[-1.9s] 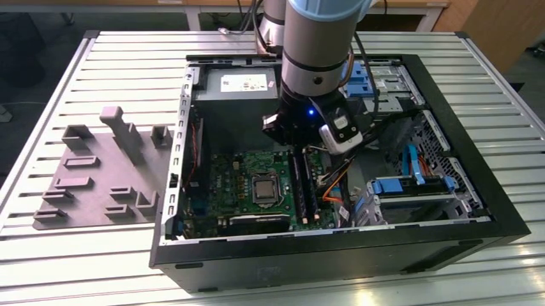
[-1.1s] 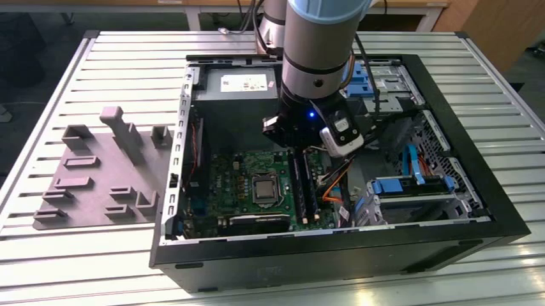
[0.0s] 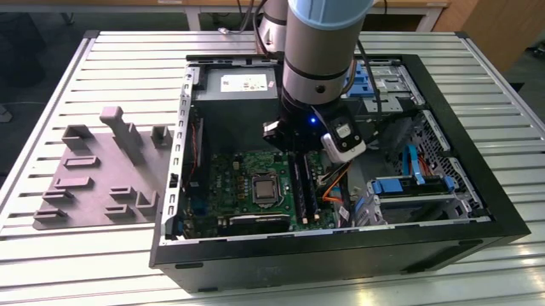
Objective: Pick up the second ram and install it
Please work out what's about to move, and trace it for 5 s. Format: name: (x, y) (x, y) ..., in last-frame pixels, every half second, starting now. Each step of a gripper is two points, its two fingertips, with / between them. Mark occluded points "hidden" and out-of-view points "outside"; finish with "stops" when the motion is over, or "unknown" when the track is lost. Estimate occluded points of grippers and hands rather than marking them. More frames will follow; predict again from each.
gripper: (299, 161)/(299, 161) (300, 164)/(299, 164) (300, 166)/(300, 166) (300, 169)/(300, 169) (301, 172)/(301, 172) (301, 175)/(301, 175) (302, 178)/(302, 178) (302, 181)/(302, 181) (303, 184)/(302, 184) (303, 186)/(303, 186) (304, 189)/(303, 189)

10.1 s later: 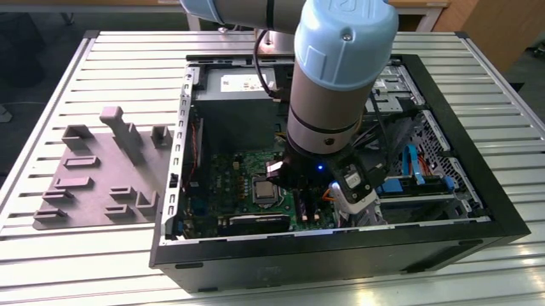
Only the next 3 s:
gripper: (303, 196)/(302, 196) (303, 195)/(302, 195) (303, 193)/(303, 193) (304, 190)/(304, 190) (305, 188)/(304, 188) stops

